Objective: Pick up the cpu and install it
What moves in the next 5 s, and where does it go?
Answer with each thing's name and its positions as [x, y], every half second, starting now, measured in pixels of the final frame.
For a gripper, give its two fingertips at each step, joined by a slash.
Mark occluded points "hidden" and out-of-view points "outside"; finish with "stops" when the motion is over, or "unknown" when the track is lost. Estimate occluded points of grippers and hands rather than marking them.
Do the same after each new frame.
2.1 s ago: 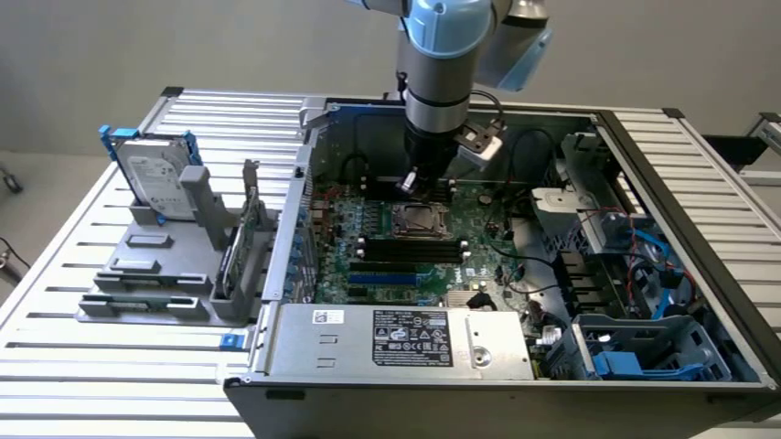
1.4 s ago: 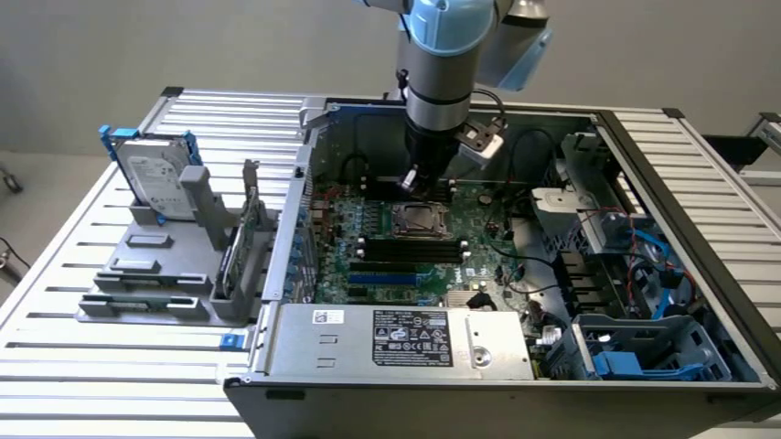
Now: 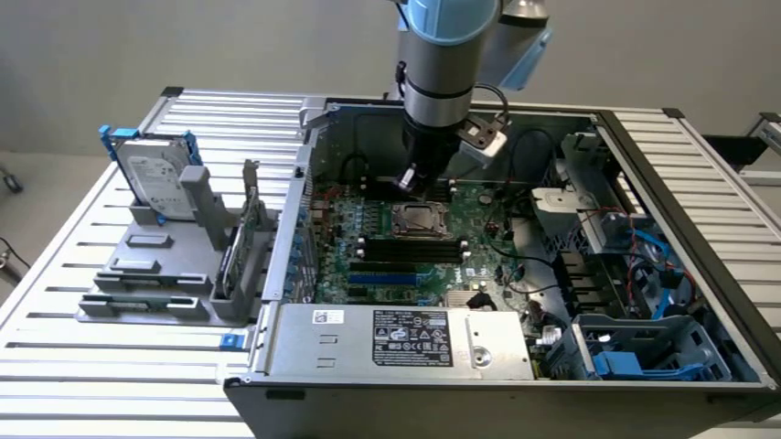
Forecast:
gripper: [423, 199]/[423, 199] [422, 205]/[422, 205] [417, 208]/[418, 208] [413, 208]/[413, 208] [411, 209]/[411, 209] [409, 214]/[409, 213] [405, 217]/[405, 217] [400, 217]/[400, 217] stops

